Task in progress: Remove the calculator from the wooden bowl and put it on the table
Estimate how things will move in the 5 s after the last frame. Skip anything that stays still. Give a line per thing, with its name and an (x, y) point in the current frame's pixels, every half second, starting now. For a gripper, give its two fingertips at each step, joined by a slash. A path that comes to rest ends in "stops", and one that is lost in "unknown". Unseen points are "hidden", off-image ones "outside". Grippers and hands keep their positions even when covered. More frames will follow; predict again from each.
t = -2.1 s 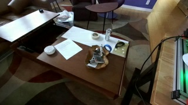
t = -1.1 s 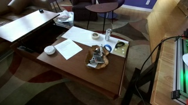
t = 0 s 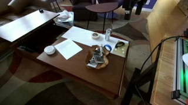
gripper: (137, 15)/(127, 20) (119, 23)/(105, 27) (109, 37)/(97, 40) (107, 37)/(95, 40) (103, 46)/(94, 49) (104, 51)/(96, 55) (100, 52)/(92, 56) (97, 54)/(89, 57) (98, 54)/(94, 55) (98, 54)/(94, 55) (97, 53)/(89, 56)

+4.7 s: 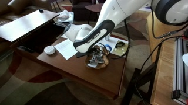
grey calculator: (99, 59) (99, 59) (100, 59) (100, 59) hidden hidden hidden hidden hidden hidden (90, 73)
gripper: (96, 53)/(89, 55) (99, 54)/(91, 57) (102, 56)/(96, 58) (101, 56)/(99, 56) (94, 52)/(92, 53) (88, 48)/(87, 49) (84, 50)/(83, 51) (79, 61)/(78, 63) (79, 62)/(78, 64) (81, 64)/(80, 66) (87, 66)/(86, 68)

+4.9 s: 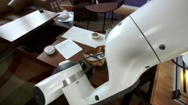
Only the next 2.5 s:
grey calculator: (90, 73) (92, 73) (94, 73) (95, 72) stops
gripper: (85, 66)/(84, 68) (89, 67)/(89, 68) (88, 70)/(87, 72) (90, 68)/(90, 70) (91, 65)/(90, 71) (86, 63)/(82, 73)

